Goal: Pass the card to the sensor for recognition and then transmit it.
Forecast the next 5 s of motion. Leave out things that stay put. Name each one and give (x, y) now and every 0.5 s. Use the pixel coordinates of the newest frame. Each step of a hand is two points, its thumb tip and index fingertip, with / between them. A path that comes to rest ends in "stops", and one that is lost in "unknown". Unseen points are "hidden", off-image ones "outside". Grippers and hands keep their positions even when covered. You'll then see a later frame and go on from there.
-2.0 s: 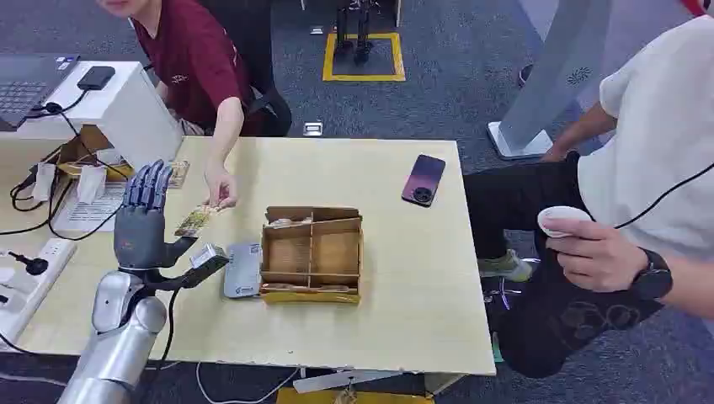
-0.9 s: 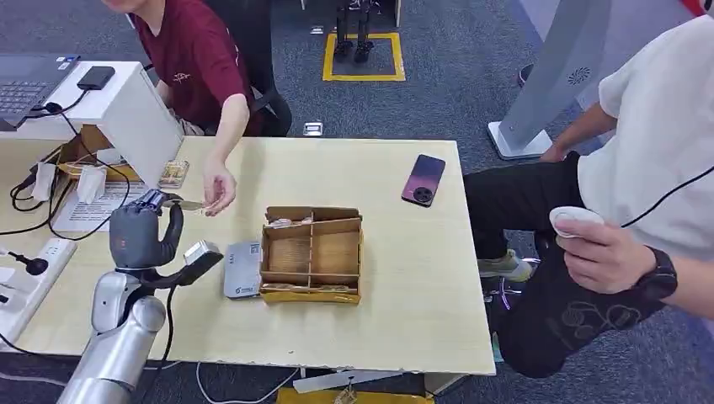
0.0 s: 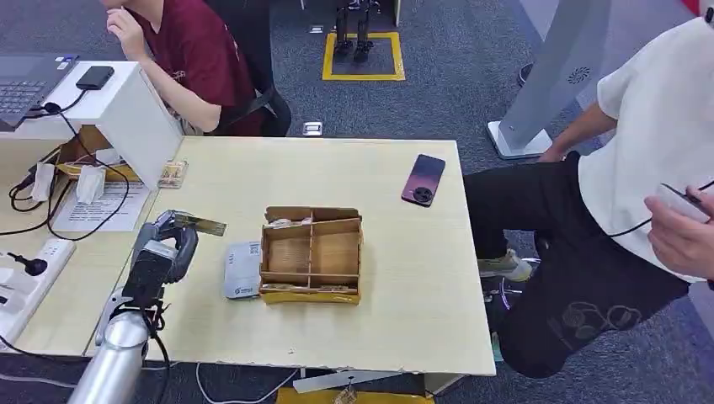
yellow printed card: (201, 225) (211, 251) (193, 230) (200, 242) (207, 253) (216, 262) (222, 266) (224, 263) (228, 251) (241, 265) (248, 275)
gray card reader: (243, 270) (243, 270) (243, 270) (243, 270) (247, 270) (255, 271) (261, 271) stops
divided cardboard box: (312, 254) (312, 254) (312, 254) (312, 254) (315, 254) (322, 254) (326, 254) stops
thin gold card: (283, 287) (283, 287) (283, 287) (283, 287) (287, 287) (295, 288) (301, 288) stops
white handheld controller: (684, 208) (628, 250) (604, 271) (588, 272) (576, 271) (570, 266) (581, 257) (611, 242) (607, 222) (597, 216) (580, 217)
robot hand: (189, 228)/(186, 218) (196, 251)/(200, 241) (182, 232)/(175, 222) (187, 245)/(181, 233) (194, 256)/(189, 242) (206, 264)/(200, 251) (214, 269)/(209, 256) (217, 266)/(211, 253) (218, 253)/(213, 241) (229, 265)/(226, 252) (237, 274)/(236, 261)
human hand on the left: (116, 15)/(109, 12) (108, 16)/(102, 12) (129, 31)/(121, 31) (125, 35)/(116, 35) (121, 37)/(112, 38) (119, 38)/(110, 39) (116, 31)/(107, 31) (122, 33)/(117, 32) (174, 119)/(185, 126) (221, 169)/(233, 177) (240, 217)/(262, 219)
human hand on the right: (688, 189)/(647, 201) (624, 231)/(598, 253) (596, 250)/(575, 276) (580, 252)/(559, 276) (568, 252)/(548, 275) (561, 249)/(542, 269) (575, 240)/(554, 260) (609, 222)/(583, 243) (607, 206)/(578, 220) (597, 201)/(568, 214) (580, 202)/(553, 215)

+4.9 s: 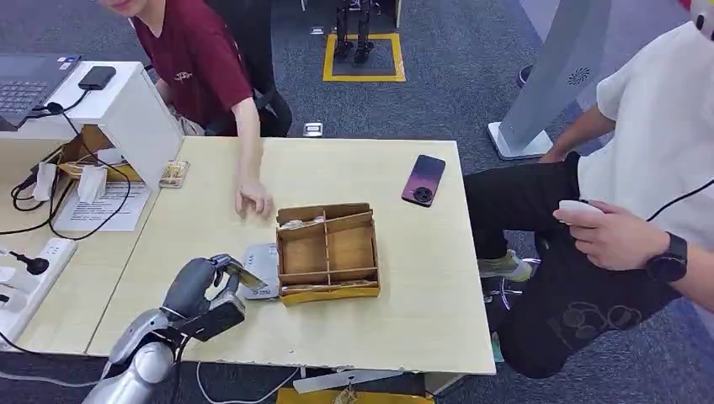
yellow printed card: (247, 277) (253, 268) (257, 268) (256, 271) (255, 273) (236, 279) (236, 279) (229, 229) (203, 189) (182, 160) (181, 174)
gray card reader: (261, 271) (263, 270) (259, 270) (261, 270) (263, 270) (266, 270) (269, 270) (268, 270) (238, 270) (220, 270) (220, 270)
thin gold card: (302, 288) (306, 291) (311, 296) stops
white handheld controller: (583, 215) (568, 223) (558, 229) (548, 238) (539, 247) (535, 252) (561, 233) (560, 206) (522, 203) (499, 203) (552, 206)
robot hand: (235, 276)/(234, 262) (242, 268)/(241, 254) (247, 268)/(247, 254) (245, 267)/(246, 254) (244, 267)/(246, 254) (234, 275)/(236, 261) (234, 276)/(238, 263) (219, 230)/(214, 220) (190, 188)/(192, 179) (166, 158)/(172, 150) (178, 174)/(161, 143)
human hand on the left: (239, 210)/(259, 213) (243, 248)/(276, 241) (243, 246)/(276, 246) (244, 246)/(276, 245) (244, 246)/(276, 244) (245, 252)/(279, 243) (247, 252)/(281, 242) (245, 250)/(281, 242) (218, 221)/(246, 225) (185, 155)/(202, 167) (187, 169)/(197, 187)
human hand on the right: (583, 201)/(556, 213) (566, 206)/(541, 223) (557, 213)/(533, 229) (550, 224)/(525, 239) (544, 235)/(517, 250) (541, 241)/(514, 257) (562, 215)/(533, 232) (557, 185)/(532, 204) (527, 185)/(496, 201) (507, 187)/(474, 202) (553, 190)/(523, 204)

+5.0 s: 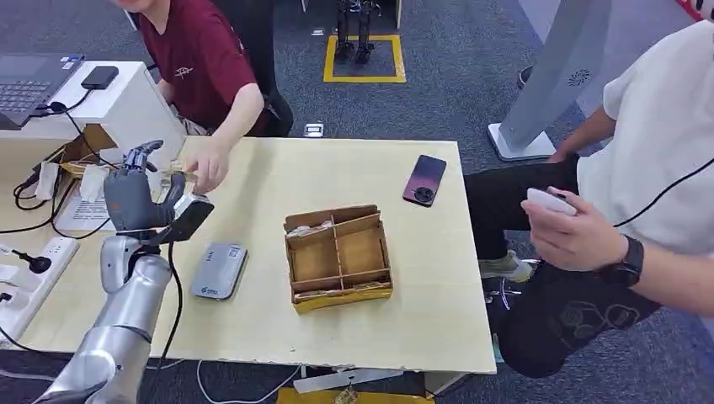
yellow printed card: (181, 174) (209, 194) (209, 194) (209, 194) (209, 194) (198, 185) (187, 176) (176, 168) (173, 174) stops
divided cardboard box: (338, 258) (338, 258) (334, 262) (329, 266) (325, 270) stops
thin gold card: (316, 294) (316, 294) (308, 296) (301, 299) (293, 301) stops
white handheld controller: (552, 206) (656, 183) (631, 189) (605, 195) (580, 201) (578, 205) (578, 208) (583, 207) stops
robot hand: (178, 174)/(161, 143) (220, 239)/(171, 175) (245, 265)/(216, 206) (270, 292)/(261, 237) (296, 318)/(307, 268) (291, 315)/(302, 265) (286, 312)/(297, 263) (280, 314)/(288, 262) (279, 319)/(282, 264) (280, 325)/(284, 270) (279, 315)/(283, 292)
human hand on the left: (187, 169)/(197, 187) (248, 194)/(266, 202) (257, 203)/(275, 206) (266, 211)/(285, 211) (276, 220)/(295, 215) (225, 194)/(237, 199) (186, 172)/(191, 183) (178, 162)/(181, 175) (168, 170)/(173, 183) (166, 176)/(171, 187) (168, 160)/(175, 179)
human hand on the right: (553, 190)/(523, 204) (638, 164)/(638, 187) (613, 174)/(615, 196) (588, 183)/(591, 205) (562, 193)/(568, 213) (560, 198)/(566, 218) (559, 202)/(566, 221) (564, 201)/(571, 221) (566, 200)/(572, 219) (563, 206)/(570, 222) (563, 208)/(570, 223)

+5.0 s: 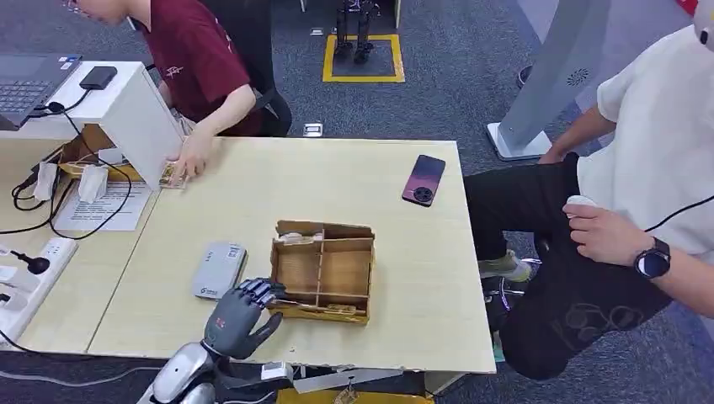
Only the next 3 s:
divided cardboard box: (321, 272) (318, 275) (315, 277) (309, 268) (306, 260) stops
thin gold card: (292, 302) (289, 302) (286, 302) (279, 282) (274, 262) (254, 219) (239, 189)
white handheld controller: (583, 211) (597, 194) (610, 176) (611, 172) (591, 170) (559, 179) (542, 185)
robot hand: (279, 315)/(283, 292) (278, 311)/(281, 294) (277, 308)/(278, 295) (270, 283)/(274, 274) (264, 260)/(270, 253) (244, 218)/(250, 210) (229, 189)/(235, 180)
human hand on the left: (168, 160)/(175, 179) (164, 167)/(167, 182) (159, 175)/(158, 186) (207, 169)/(212, 177) (248, 183)/(257, 182) (240, 189)/(261, 193) (232, 185)/(262, 198)
human hand on the right: (563, 208)/(570, 223) (578, 186)/(582, 203) (593, 165)/(594, 184) (594, 161)/(596, 180) (572, 164)/(575, 185) (540, 175)/(544, 196) (524, 183)/(529, 202)

